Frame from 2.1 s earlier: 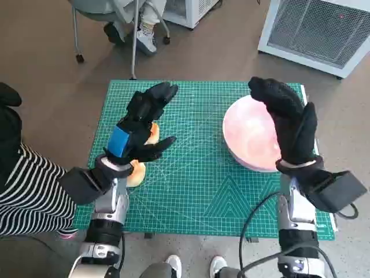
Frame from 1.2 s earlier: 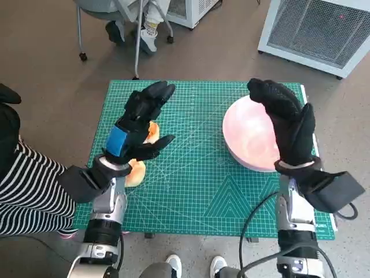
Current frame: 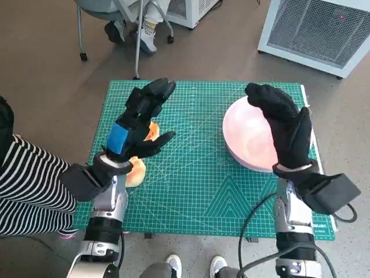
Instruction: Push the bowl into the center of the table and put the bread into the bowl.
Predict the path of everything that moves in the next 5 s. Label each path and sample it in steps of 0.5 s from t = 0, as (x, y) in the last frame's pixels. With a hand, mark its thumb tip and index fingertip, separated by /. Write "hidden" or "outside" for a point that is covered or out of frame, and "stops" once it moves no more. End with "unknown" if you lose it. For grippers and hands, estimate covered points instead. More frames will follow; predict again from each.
pink bowl: (267, 133) (267, 133) (267, 133) (267, 133) (267, 133) (266, 133) (260, 133) (237, 136) (224, 137) (215, 138) (213, 138)
hand on the right: (305, 108)/(249, 85) (328, 109)/(285, 85) (351, 109)/(322, 86) (369, 110)/(350, 88) (368, 115)/(344, 99) (359, 116)/(330, 108) (341, 116)/(312, 109) (313, 111)/(286, 107) (300, 107)/(272, 103) (292, 103)/(264, 99) (290, 99)/(263, 94)

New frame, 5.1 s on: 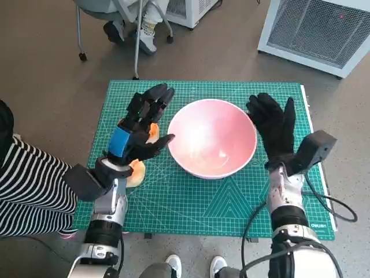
hand on the left: (173, 136)/(173, 89) (175, 134)/(174, 88) (169, 133)/(169, 84) (162, 131)/(162, 80) (146, 129)/(153, 77) (127, 127)/(142, 75) (126, 132)/(146, 90) (130, 138)/(148, 99) (133, 142)/(151, 108) (134, 144)/(153, 115) (134, 144)/(153, 118)
hand on the right: (290, 98)/(262, 94) (305, 92)/(264, 80) (305, 101)/(260, 83) (305, 112)/(255, 88) (307, 115)/(255, 89) (309, 115)/(258, 89) (311, 114)/(260, 89) (313, 115)/(261, 89) (314, 117)/(263, 91) (314, 120)/(263, 93) (314, 121)/(263, 95)

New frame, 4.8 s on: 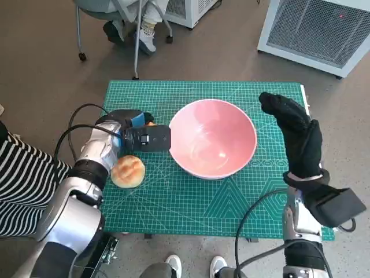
oblong ridged bread: (139, 131) (139, 131) (139, 126) (149, 104) (174, 100) (193, 125) (203, 138) (209, 142) (212, 145) stops
hand on the left: (134, 144)/(153, 118) (134, 144)/(153, 119) (135, 139)/(153, 115) (146, 118)/(163, 92) (167, 111)/(192, 86) (184, 135)/(211, 114) (192, 146)/(223, 125) (182, 152)/(214, 116) (165, 159)/(196, 108) (135, 169)/(163, 116) (120, 180)/(147, 129)
hand on the right: (314, 121)/(263, 94) (314, 121)/(263, 95) (313, 122)/(262, 95) (313, 121)/(261, 95) (312, 121)/(260, 94) (313, 121)/(261, 95) (314, 122)/(261, 95) (314, 123)/(261, 97) (313, 125)/(260, 98) (310, 126)/(258, 99) (307, 126)/(256, 100)

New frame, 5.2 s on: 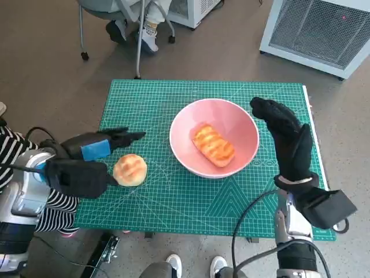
round bread bun: (128, 171) (128, 171) (129, 170) (130, 166) (129, 160) (132, 144) (159, 130) (181, 131) (200, 136) (197, 149) (201, 156)
hand on the left: (117, 184)/(145, 134) (119, 185)/(148, 144) (121, 186)/(151, 152) (124, 181)/(150, 152) (125, 174)/(148, 149) (129, 159)/(151, 133) (157, 146)/(177, 118) (176, 147)/(203, 117) (191, 151)/(225, 118) (193, 153)/(224, 107) (196, 149)/(221, 91)
hand on the right: (306, 125)/(254, 100) (304, 124)/(252, 100) (303, 124)/(251, 100) (304, 125)/(252, 101) (304, 125)/(252, 101) (303, 123)/(252, 101) (302, 121)/(251, 99) (306, 122)/(254, 99) (312, 124)/(259, 100) (319, 126)/(264, 99) (324, 125)/(268, 97)

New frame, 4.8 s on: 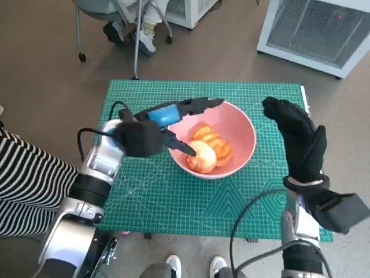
hand on the left: (195, 154)/(223, 101) (198, 141)/(218, 76) (186, 128)/(198, 65) (182, 123)/(189, 60) (182, 123)/(188, 61) (183, 124)/(186, 60) (184, 125)/(184, 61) (182, 124)/(181, 61) (180, 124)/(178, 62) (179, 124)/(176, 62) (177, 124)/(174, 63)
hand on the right: (321, 127)/(267, 99) (328, 123)/(271, 93) (337, 108)/(272, 76) (339, 100)/(271, 68) (336, 96)/(270, 66) (335, 93)/(268, 64) (335, 92)/(269, 64) (331, 92)/(267, 64) (324, 94)/(261, 65) (317, 96)/(258, 68) (316, 96)/(257, 70)

